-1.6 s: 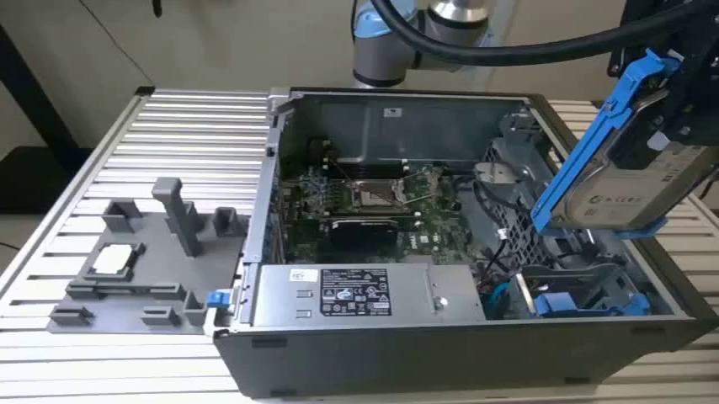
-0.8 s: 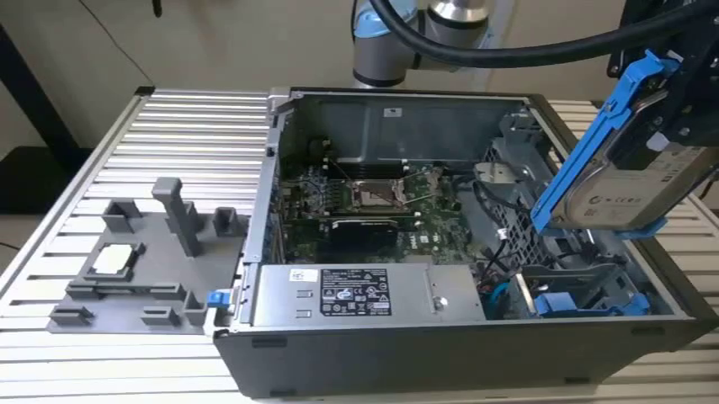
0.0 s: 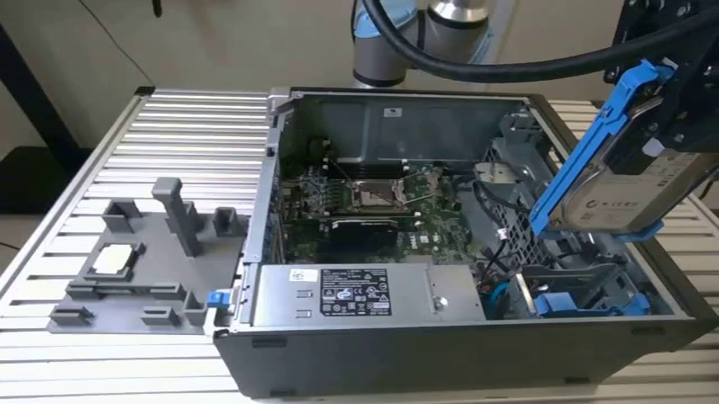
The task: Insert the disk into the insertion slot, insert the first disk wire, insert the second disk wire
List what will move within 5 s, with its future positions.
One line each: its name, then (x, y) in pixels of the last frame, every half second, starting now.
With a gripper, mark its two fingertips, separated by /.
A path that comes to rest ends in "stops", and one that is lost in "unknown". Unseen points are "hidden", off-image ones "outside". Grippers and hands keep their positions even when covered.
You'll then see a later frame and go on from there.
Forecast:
hard disk in blue caddy: (645, 160) (643, 165) (641, 171) (639, 176) (638, 180) (637, 183) (636, 185) (635, 188) (634, 191) (633, 193) (631, 197)
gripper: (606, 152)/(623, 172) (604, 157)/(620, 176) (602, 161)/(618, 180) (601, 165)/(616, 185) (600, 169)/(616, 188) (600, 172)/(616, 191) (600, 175)/(616, 195) (600, 178)/(615, 198) (600, 182)/(614, 201) (599, 185)/(613, 205) (597, 189)/(611, 209)

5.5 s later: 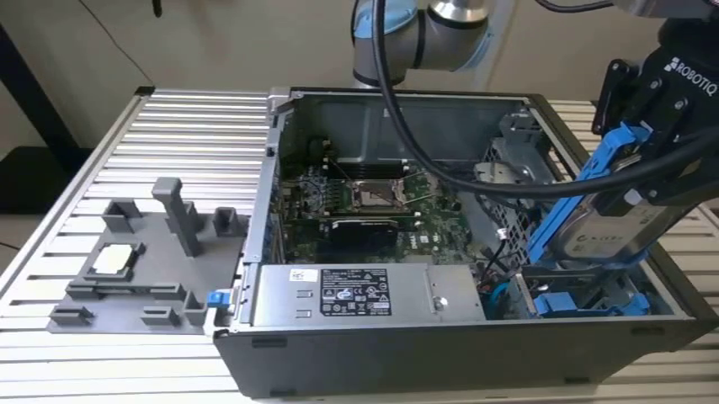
hard disk in blue caddy: (629, 201) (628, 207) (627, 214) (625, 219) (623, 222) (621, 225) (619, 228) (617, 230) (615, 232) (613, 236) (609, 240)
gripper: (595, 193)/(609, 212) (595, 197)/(610, 217) (598, 206)/(612, 226) (597, 211)/(612, 232) (594, 213)/(608, 234) (592, 216)/(606, 236) (590, 218)/(604, 238) (589, 220)/(602, 240) (586, 222)/(599, 243) (583, 225)/(596, 245) (579, 229)/(591, 249)

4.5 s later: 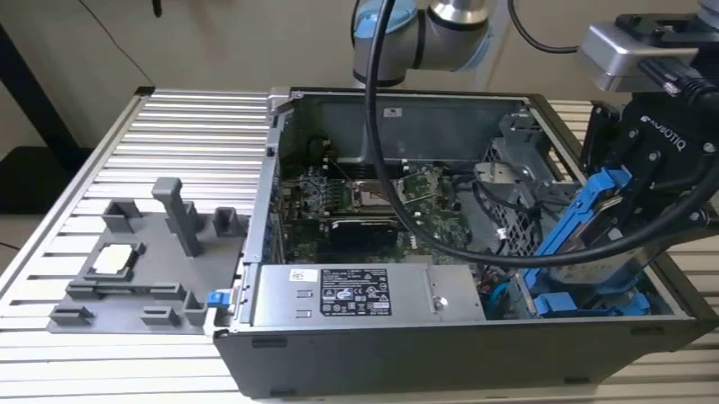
hard disk in blue caddy: (613, 236) (609, 240) (605, 245) (600, 250) (596, 255) (582, 273) (562, 299) (560, 302) stops
gripper: (583, 225)/(596, 245) (579, 229)/(591, 249) (575, 232)/(587, 252) (571, 238)/(582, 257) (567, 242)/(579, 262) (567, 243)/(578, 263) (566, 241)/(579, 265) (570, 232)/(586, 259) (577, 222)/(593, 249) (583, 214)/(599, 241) (596, 210)/(612, 236)

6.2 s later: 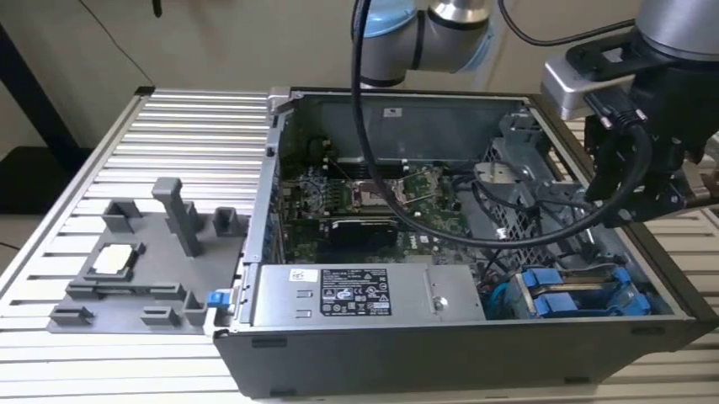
gripper: (596, 197)/(613, 222) (591, 198)/(608, 221) (590, 199)/(608, 222) (590, 199)/(608, 223) (591, 199)/(609, 223) (592, 199)/(610, 223) (593, 202)/(608, 221) (598, 208)/(603, 215) (598, 210)/(603, 217) stops

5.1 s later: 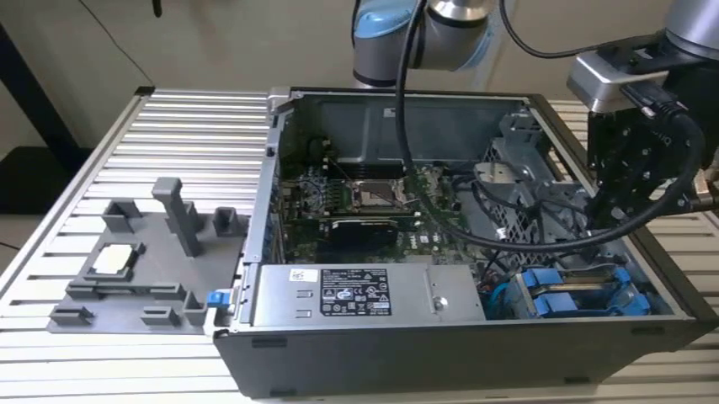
gripper: (597, 215)/(602, 222) (597, 217)/(602, 224) (598, 217)/(604, 224) (599, 220)/(604, 227) (600, 224)/(605, 232) (601, 229)/(606, 236) (603, 233)/(608, 241) (605, 236)/(610, 244) (608, 240)/(613, 248) (607, 244)/(612, 252) (603, 247)/(608, 254)

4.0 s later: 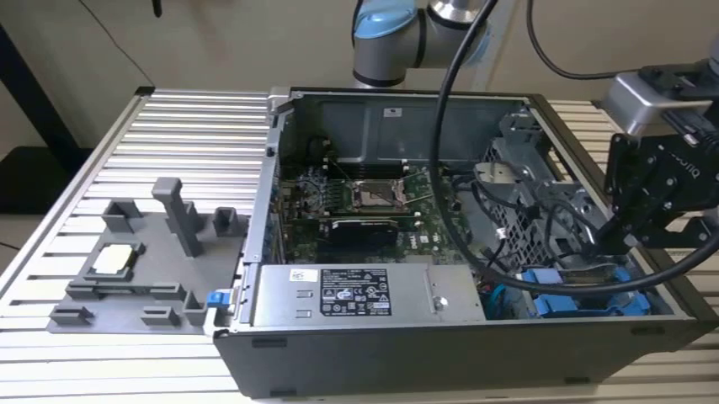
gripper: (608, 240)/(613, 248) (607, 244)/(612, 252) (603, 247)/(608, 254) (601, 250)/(606, 257) (600, 252)/(604, 260) (598, 255)/(603, 262) (597, 257)/(602, 265) (597, 259)/(602, 266) (596, 260)/(601, 267) stops

